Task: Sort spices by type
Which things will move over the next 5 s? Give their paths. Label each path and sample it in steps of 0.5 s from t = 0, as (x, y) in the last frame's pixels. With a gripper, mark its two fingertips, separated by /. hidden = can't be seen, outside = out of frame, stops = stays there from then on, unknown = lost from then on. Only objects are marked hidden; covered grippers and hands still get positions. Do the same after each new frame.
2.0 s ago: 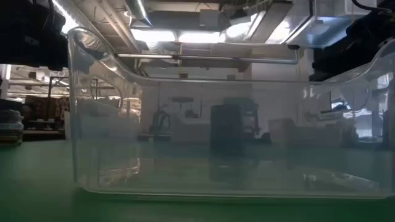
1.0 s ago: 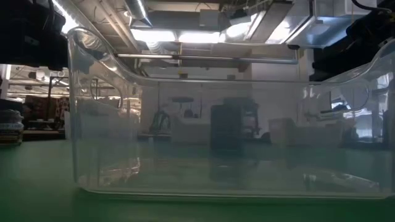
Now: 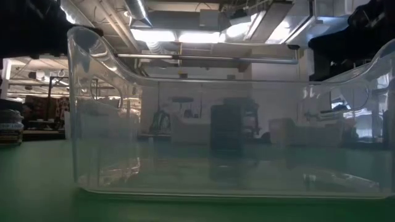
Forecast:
dark rectangular spice tin: (226, 129) (226, 129) (226, 129) (226, 129) (226, 129) (226, 129) (226, 123) (243, 80) (273, 88) (285, 112) (286, 125)
robot's left gripper: (103, 33)/(103, 33) (106, 30)/(106, 30) (109, 39)/(109, 39) stops
robot's right gripper: (310, 42)/(309, 44) (290, 53)/(290, 54) (260, 56)/(260, 57) (229, 68)/(229, 77) (226, 100)/(228, 109) (228, 112)/(229, 115) (228, 106)/(229, 108) (246, 61)/(249, 62) (271, 79)/(277, 78) (282, 106)/(289, 106) (279, 122)/(286, 122)

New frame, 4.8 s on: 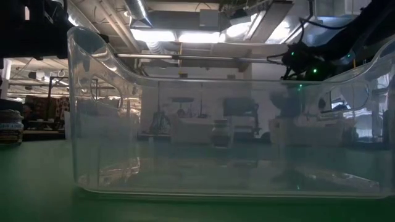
small glass jar of reddish spice: (221, 134) (221, 134) (221, 134) (221, 134) (221, 134) (221, 134) (221, 134) (221, 132) (216, 108) (214, 88) (222, 95)
robot's left gripper: (110, 41)/(110, 41) (110, 41)/(110, 41) (110, 42)/(110, 42) (111, 45)/(110, 41) (112, 51)/(109, 42) stops
robot's right gripper: (280, 119)/(287, 119) (278, 123)/(287, 122) (270, 91)/(280, 91) (244, 60)/(246, 68) (225, 81)/(226, 88) (216, 111)/(218, 114) (215, 126)/(218, 127) (215, 128)/(218, 128) (208, 99)/(212, 99) (209, 86)/(214, 86) (216, 93)/(222, 93)

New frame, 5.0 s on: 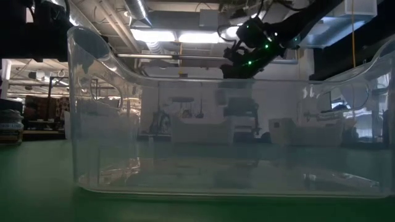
small glass jar of reddish spice: (222, 95) (216, 113) (215, 125) hidden hidden hidden hidden hidden hidden hidden hidden
robot's left gripper: (112, 50)/(109, 42) (113, 52)/(110, 44) (113, 52)/(110, 44) (113, 54)/(110, 47) (113, 54)/(110, 47) (113, 54)/(110, 46) (113, 55)/(110, 47) (114, 54)/(111, 47) (132, 44)/(128, 38) (124, 54)/(116, 49) (67, 84)/(58, 83)
robot's right gripper: (216, 93)/(222, 93) (211, 106)/(217, 107) (211, 119)/(217, 119) (211, 123)/(218, 123) (211, 123)/(218, 123) (212, 124)/(220, 124) (205, 99)/(213, 100) (207, 56)/(210, 60) (219, 74)/(219, 76) stops

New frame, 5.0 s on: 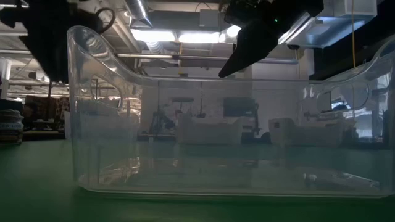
labelled glass spice jar: (9, 128) (9, 128) (9, 128) (6, 128) (34, 122) (91, 105) (150, 88) (179, 92) (186, 107) (184, 121) (185, 123)
robot's left gripper: (67, 84)/(58, 83) (26, 106)/(11, 107) (21, 117)/(4, 118) (15, 123)/outside (50, 117)/(40, 118) (100, 93)/(95, 92) (155, 77)/(154, 76) (187, 71)/(188, 71) (183, 106)/(185, 107) (182, 118)/(184, 120) (184, 119)/(186, 121)
robot's right gripper: (221, 76)/(221, 77) (221, 76)/(221, 77) (221, 76)/(221, 77) (221, 76)/(221, 77) (223, 77)/(223, 79) (237, 99)/(237, 97) (252, 118)/(253, 114) stops

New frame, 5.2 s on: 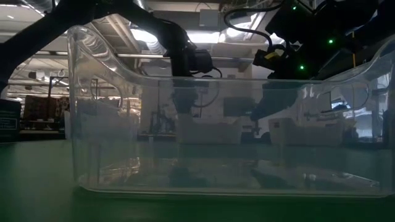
dark green spice tin with white lettering: (6, 121) (6, 121) (6, 121) (6, 121) (6, 121) (6, 121) (6, 121) (5, 121) (16, 120) (36, 118) (36, 119)
robot's left gripper: (184, 119)/(186, 121) (183, 112)/(186, 115) (177, 65)/(180, 64) (144, 49)/(147, 48) (95, 65)/(99, 68) (42, 88)/(46, 95) (16, 94)/(19, 102) (3, 101)/(5, 109) (25, 102)/(28, 108) (58, 102)/(63, 105) (70, 86)/(70, 87)
robot's right gripper: (251, 118)/(255, 114) (251, 118)/(255, 114) (251, 118)/(255, 114) (245, 113)/(250, 110) (245, 112)/(250, 109) (244, 112)/(250, 108) stops

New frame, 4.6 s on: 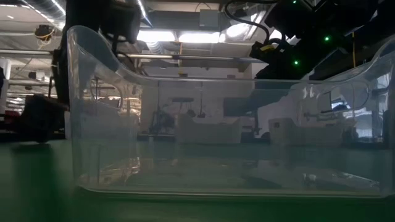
dark green spice tin with white lettering: (39, 118) (35, 120) (30, 122) (27, 123) (26, 123) (15, 123) (69, 123) (124, 124) (157, 124) stops
robot's left gripper: (64, 101)/(68, 103) (68, 81)/(67, 82) (52, 86)/(41, 88) (42, 91)/(27, 92) (36, 102)/(19, 105) (31, 115)/(23, 116) (85, 97)/(85, 97) (142, 103)/(143, 103) (166, 120)/(166, 121) (166, 102)/(167, 101) (126, 93)/(127, 91)
robot's right gripper: (243, 109)/(248, 106) (243, 109)/(248, 106) (243, 109)/(248, 107) (243, 109)/(248, 106) (242, 109)/(248, 106) (241, 108)/(246, 106) (240, 108)/(246, 106) (240, 108)/(246, 105) (241, 108)/(246, 106) (241, 108)/(246, 106) (229, 95)/(234, 96)

